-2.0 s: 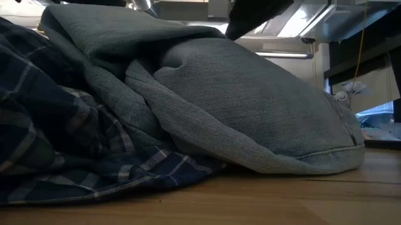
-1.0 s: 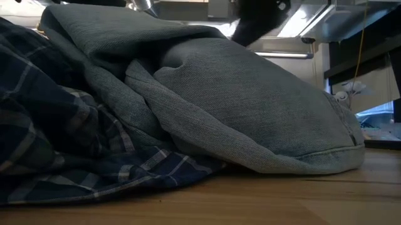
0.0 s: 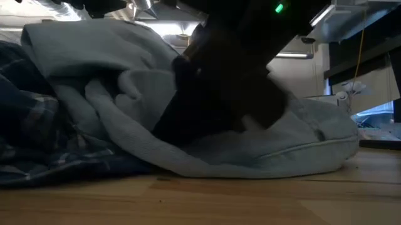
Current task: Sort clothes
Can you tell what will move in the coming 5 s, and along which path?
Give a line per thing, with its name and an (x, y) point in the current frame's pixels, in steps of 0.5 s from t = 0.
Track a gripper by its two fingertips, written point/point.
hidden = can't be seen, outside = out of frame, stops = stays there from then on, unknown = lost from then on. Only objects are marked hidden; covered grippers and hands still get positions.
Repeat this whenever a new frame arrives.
light blue jeans: (185, 105) (187, 103) (189, 84) (183, 61) (167, 67) (177, 73) (178, 81) (174, 88) (173, 93) stops
right gripper: (154, 139)/(172, 130) (166, 135)/(177, 130) (172, 133)/(179, 129) outside outside outside (185, 22)/(189, 22) (178, 42)/(186, 42) (177, 50)/(186, 50) (190, 23)/(195, 22) (209, 16)/(210, 14)

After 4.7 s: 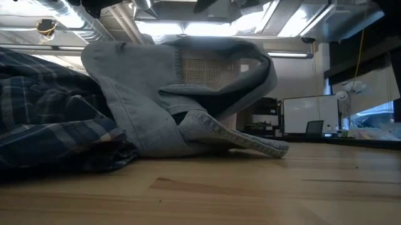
light blue jeans: (173, 94) (173, 94) (173, 94) (173, 94) (173, 94) (174, 93) (179, 86) (175, 79) (168, 78) (164, 85) (163, 88)
right gripper: (195, 12)/(199, 11) (219, 18)/(218, 15) (243, 24)/(236, 20) (255, 36)/(250, 31) (250, 55)/(258, 51) (250, 67)/(260, 66) outside outside outside outside (191, 14)/(196, 14)

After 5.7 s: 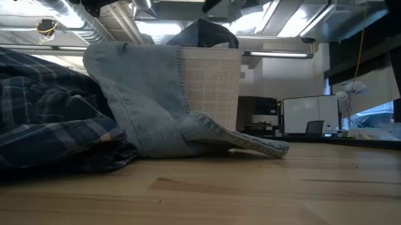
light blue jeans: (164, 92) (164, 92) (164, 92) (162, 92) (160, 91) (158, 81) (159, 49) (163, 50) (165, 52) (167, 56) (172, 61)
left gripper: (93, 16)/(98, 17) (93, 16)/(98, 17) (93, 17)/(98, 18) (94, 17)/(99, 19) (95, 19)/(100, 20) (95, 19)/(100, 20) (89, 14)/(94, 15) (86, 14)/(91, 15) stops
right gripper: (206, 13)/(202, 9) (211, 45)/(205, 42) (219, 94)/(209, 90) (192, 134)/(191, 127) (169, 139)/(173, 134) (152, 125)/(158, 124) outside (185, 14)/(190, 14) (188, 21)/(193, 20) (192, 27)/(197, 27) (197, 15)/(202, 14)

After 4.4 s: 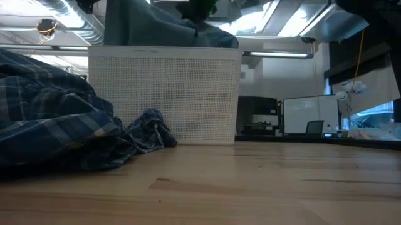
light blue jeans: (165, 55) (171, 60) (174, 67) (172, 77) (171, 81) (169, 89) (169, 91) (169, 92) (167, 95) (164, 97) (162, 97)
right gripper: (191, 30)/(196, 29) (196, 17)/(201, 17) (201, 10)/(206, 9) (190, 16)/(191, 14) (170, 29)/(169, 26) (166, 72)/(174, 72) (175, 64)/(181, 63) (199, 25)/(203, 24) (205, 54)/(209, 53) (196, 79)/(202, 79) (200, 72)/(206, 72)

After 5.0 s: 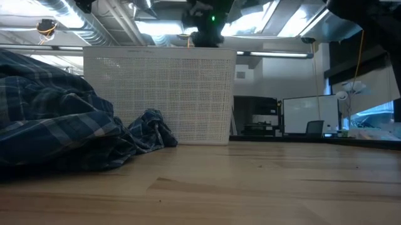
navy plaid shirt: (64, 116) (64, 116) (64, 116) (64, 116) (64, 116) (64, 116) (64, 116) (64, 117) (61, 117) (57, 118) (54, 119)
right gripper: (200, 72)/(206, 72) (207, 91)/(212, 91) (189, 37)/(191, 34) outside (65, 70)/(58, 64) (67, 77)/(60, 71) (56, 84)/(55, 77) (44, 102)/(53, 94) (46, 120)/(58, 116) (46, 121)/(56, 119) (42, 123)/(52, 121)

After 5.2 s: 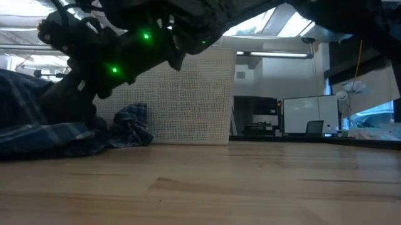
navy plaid shirt: (53, 119) (51, 119) (55, 117) (78, 102) (122, 69) (159, 39) (173, 30) (168, 42) (163, 54) (160, 61) (160, 61)
right gripper: (40, 124)/(50, 122) (52, 131)/(59, 130) (55, 125)/(61, 124) outside outside outside outside outside outside outside (225, 45)/(212, 38)

